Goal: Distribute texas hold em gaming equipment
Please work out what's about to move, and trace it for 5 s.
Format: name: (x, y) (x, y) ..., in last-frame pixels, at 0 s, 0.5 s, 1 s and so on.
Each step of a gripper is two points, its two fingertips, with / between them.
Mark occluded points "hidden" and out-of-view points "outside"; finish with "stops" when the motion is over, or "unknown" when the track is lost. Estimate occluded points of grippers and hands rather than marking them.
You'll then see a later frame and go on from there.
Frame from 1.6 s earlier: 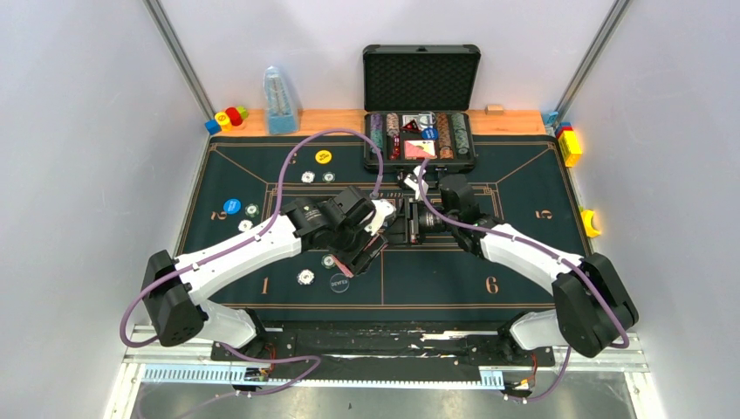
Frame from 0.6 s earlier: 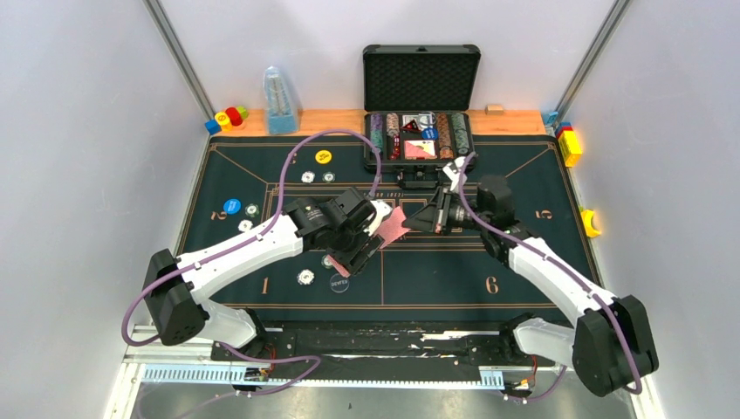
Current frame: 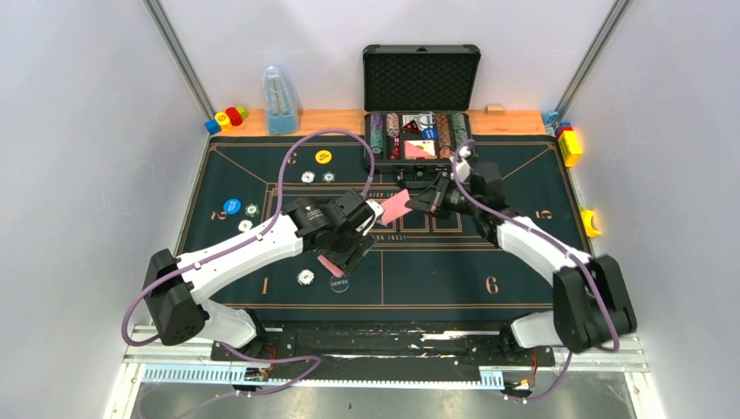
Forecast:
red-backed playing card: (394, 207) (375, 189) (356, 170) (340, 156) (340, 163) stops
right gripper: (406, 206)/(406, 203) (386, 188)/(385, 185) (366, 171)/(365, 167) (349, 157)/(348, 153) (350, 161)/(347, 155) (351, 163)/(346, 155) (358, 169)/(352, 155) (368, 196)/(365, 180) (378, 236)/(380, 222) (367, 243)/(367, 228) (360, 245)/(358, 232)

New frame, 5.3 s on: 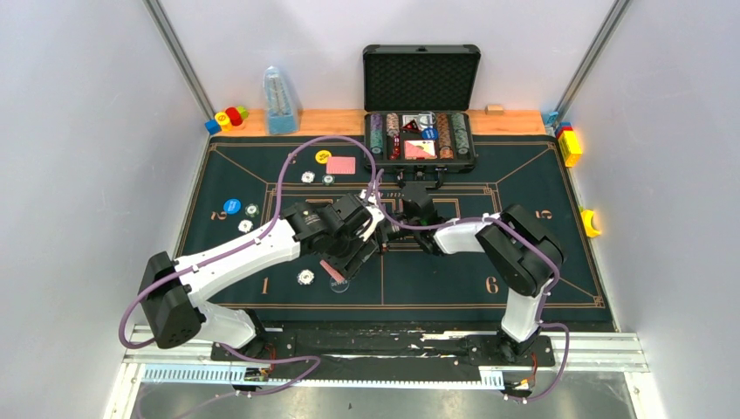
red-backed playing card: hidden hidden hidden hidden hidden hidden (375, 236) (394, 232) (381, 262) (364, 273) (360, 275)
right gripper: (360, 245)/(357, 234) (363, 242)/(361, 233) (366, 239)/(364, 232) (368, 237)/(367, 232) (371, 236)/(370, 232) (377, 235)/(376, 230) (387, 233)/(387, 230) (407, 233)/(407, 230) (392, 258)/(392, 255) (375, 267)/(374, 263) (378, 252)/(379, 243)

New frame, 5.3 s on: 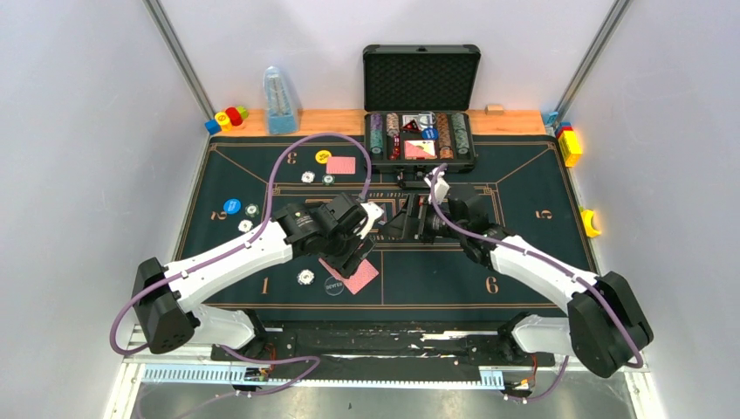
right gripper: (386, 236)/(387, 222) (370, 244)/(370, 229) (360, 245)/(359, 234) (364, 240)/(363, 233) (369, 235)/(368, 230) (373, 234)/(371, 229) (375, 234)/(374, 229) (372, 236)/(371, 231) (374, 235)/(373, 230) (385, 230)/(384, 226) (404, 215)/(404, 212)

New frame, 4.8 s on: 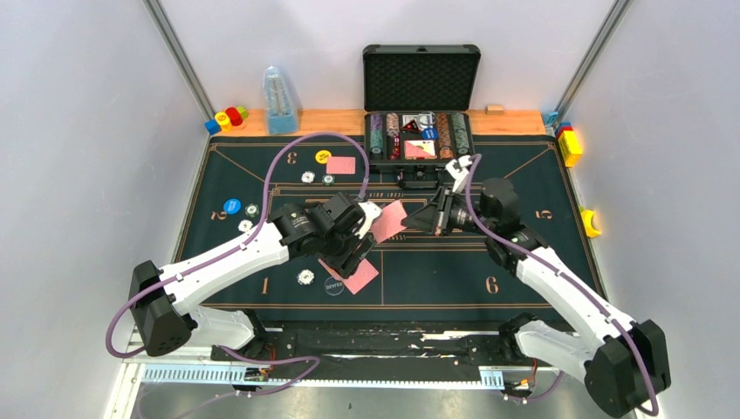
red-backed playing card: (388, 221) (369, 202) (310, 198) (272, 206) (257, 224) (244, 238) hidden hidden hidden hidden hidden
right gripper: (401, 223)/(401, 220) (383, 204)/(382, 201) (324, 199)/(323, 195) (284, 205)/(283, 202) (269, 218)/(267, 215) (256, 229)/(253, 225) (265, 223)/(258, 214) (303, 206)/(297, 193) (358, 206)/(355, 191) (368, 230)/(368, 215) (359, 243)/(358, 229)

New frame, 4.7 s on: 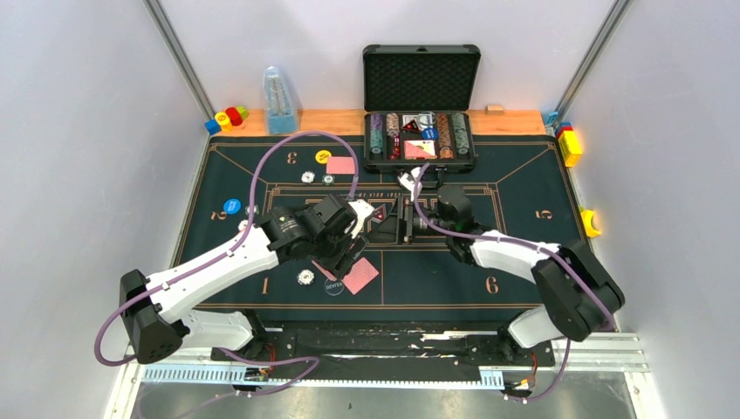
red-backed playing card: hidden hidden hidden hidden hidden (367, 234) (384, 236) (385, 249) (350, 183) (340, 171) (334, 166)
right gripper: (367, 240)/(368, 225) (352, 246)/(350, 233) (355, 243)/(354, 233) (359, 239)/(358, 233) (364, 237)/(362, 232) (372, 233)/(371, 229) (401, 236)/(401, 232) (401, 248)/(401, 245) (363, 184)/(363, 181) (353, 168)/(352, 164) (353, 162)/(350, 155)

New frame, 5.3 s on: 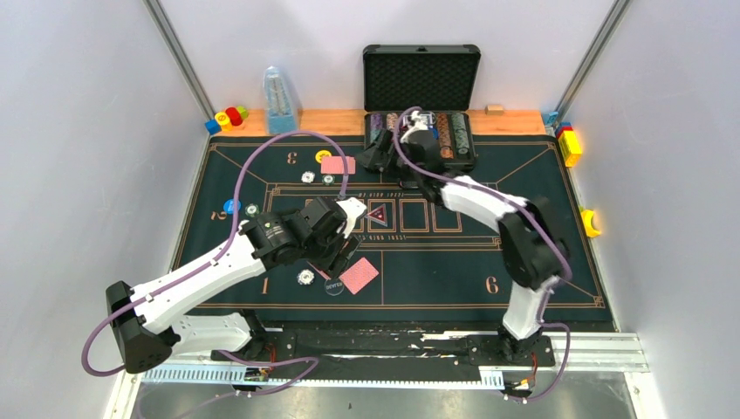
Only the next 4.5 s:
right gripper: (361, 166)/(356, 156) (362, 221)/(361, 207) (353, 242)/(354, 228) (350, 247)/(349, 235) (355, 241)/(354, 233) (356, 241)/(354, 234) (353, 244)/(352, 237) (358, 239)/(357, 234) stops

